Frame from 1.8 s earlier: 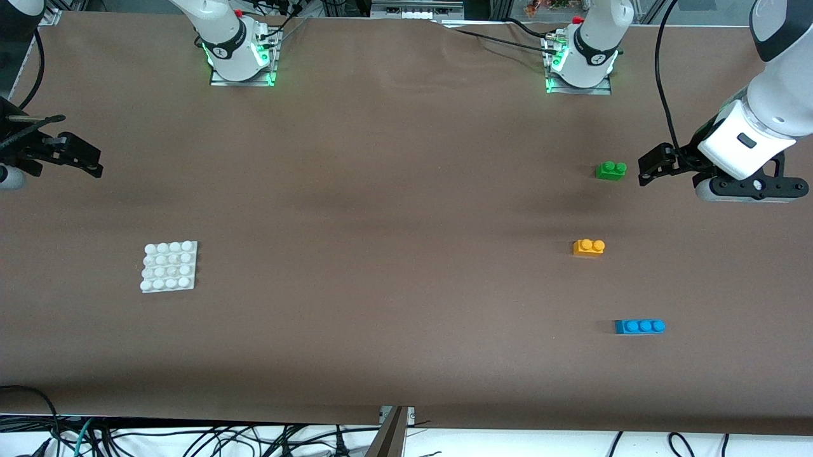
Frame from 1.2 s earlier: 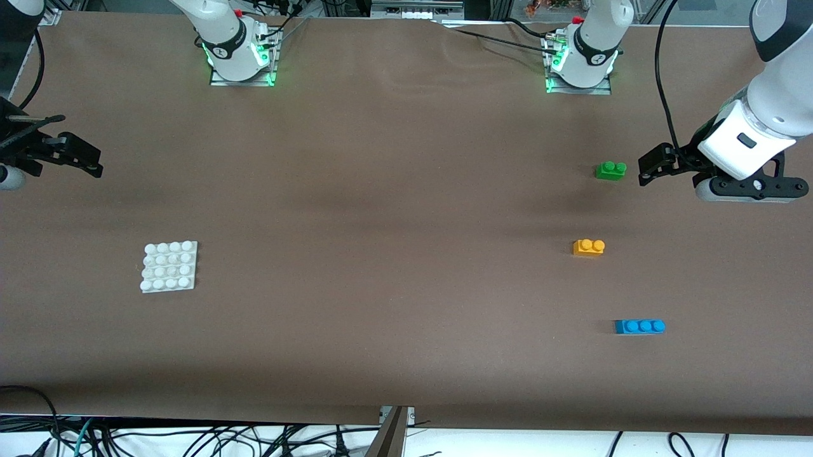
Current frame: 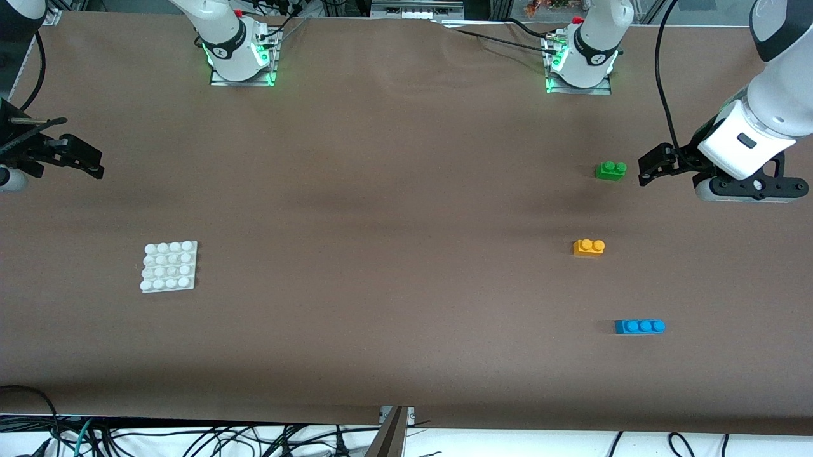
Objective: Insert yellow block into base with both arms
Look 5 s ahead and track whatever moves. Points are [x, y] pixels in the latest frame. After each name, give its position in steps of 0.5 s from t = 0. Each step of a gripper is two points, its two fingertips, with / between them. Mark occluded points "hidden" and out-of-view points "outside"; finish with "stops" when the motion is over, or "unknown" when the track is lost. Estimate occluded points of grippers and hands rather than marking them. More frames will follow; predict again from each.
robot's right gripper: [43, 172]/[98, 174] [43, 172]/[98, 174] [43, 172]/[98, 174] [43, 172]/[98, 174] [46, 173]/[100, 175] [77, 194]/[126, 195] [105, 233]/[147, 236] [132, 256]/[168, 258] [138, 262]/[173, 265] stops

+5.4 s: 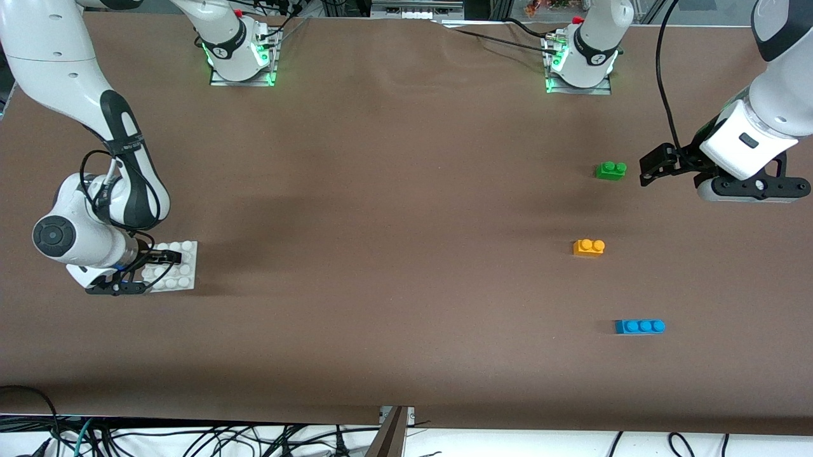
white studded base: [169, 267] [169, 267] [170, 267] [184, 270] [227, 275] [267, 273] [310, 268] [357, 262] [385, 257] [401, 254] [405, 253]
robot's right gripper: [140, 261]/[175, 261] [142, 264]/[176, 262] [144, 265]/[178, 263] [160, 272]/[194, 270] [209, 276]/[242, 277] [249, 274]/[281, 275] [294, 270]/[326, 271] [341, 265]/[373, 265] [376, 256]/[409, 257] [390, 251]/[422, 253] [395, 248]/[428, 249]

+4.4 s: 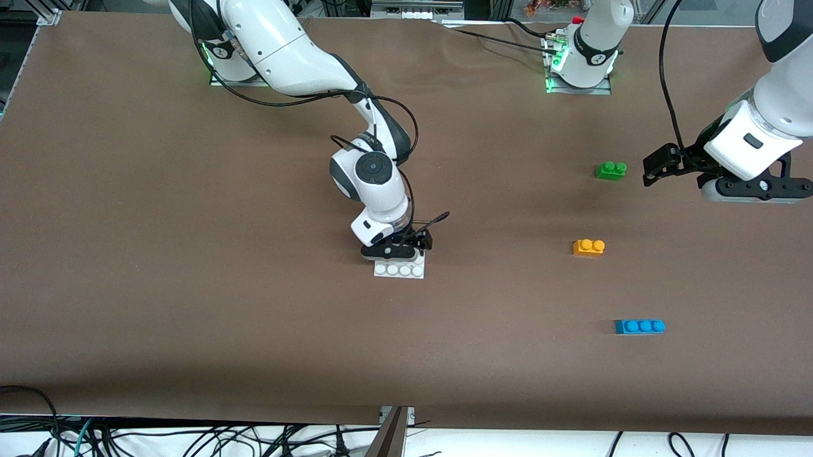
white studded base: [400, 254] [404, 253] [406, 253] [406, 253] [406, 253] [407, 253] [411, 253] [419, 249] stops
robot's left gripper: [647, 181]/[696, 182] [647, 181]/[697, 182] [647, 181]/[697, 182] [647, 181]/[697, 182] [647, 181]/[697, 182] [647, 181]/[697, 182] [647, 181]/[697, 182] [647, 181]/[697, 182] [647, 181]/[697, 182] [644, 178]/[693, 179] [626, 216]/[670, 216]
robot's right gripper: [388, 252]/[421, 253] [395, 248]/[428, 249] [395, 249]/[428, 250] [388, 249]/[422, 250] [378, 254]/[411, 256] [379, 254]/[412, 257] [387, 255]/[419, 258] [396, 250]/[429, 252] [385, 252]/[421, 252] [286, 274]/[329, 271] [160, 253]/[210, 247]

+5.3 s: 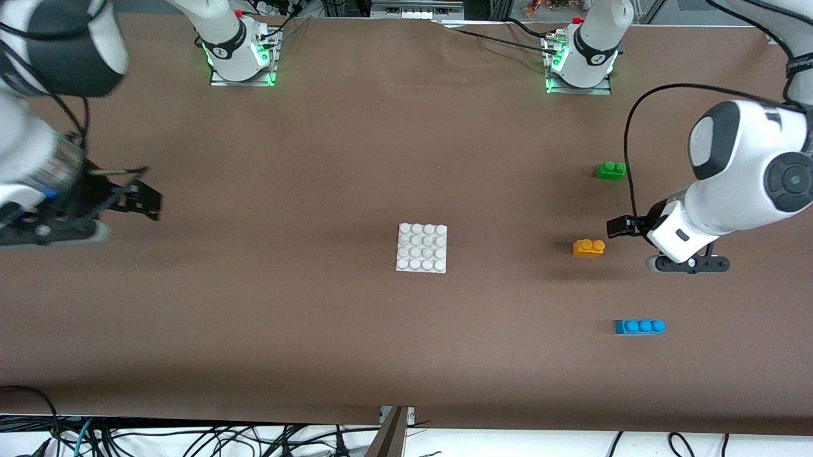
yellow block: [588, 248] [588, 248] [588, 248] [587, 248] [587, 248] [587, 248] [589, 251] [572, 244] [513, 236] [457, 234] [429, 234]
robot's left gripper: [611, 233]/[652, 233] [590, 238]/[627, 239] [576, 237]/[610, 242] [568, 240]/[602, 245] [568, 241]/[601, 246] [571, 243]/[602, 248] [576, 249]/[600, 253] [563, 242]/[589, 248] [497, 235]/[524, 239] [431, 229]/[457, 232] [410, 231]/[434, 234]
robot's right gripper: [102, 220]/[156, 216] [12, 179]/[72, 182] [10, 164]/[67, 168] [13, 166]/[70, 169] [21, 171]/[77, 173] stops

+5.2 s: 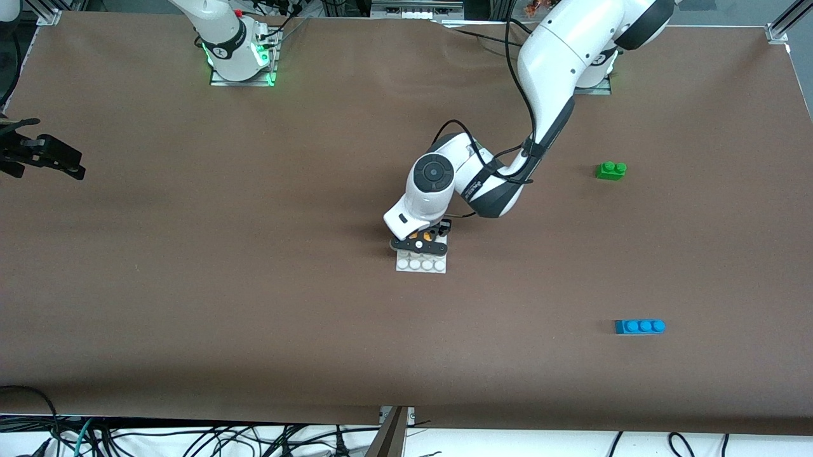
robot's left gripper: [405, 230]/[429, 234] [409, 235]/[433, 239] [408, 233]/[432, 236] [412, 234]/[435, 238] [412, 234]/[435, 238] [412, 230]/[435, 234] [407, 228]/[439, 234] [427, 229]/[463, 232] [510, 223]/[554, 216] [628, 199]/[676, 194] [657, 169]/[705, 166]

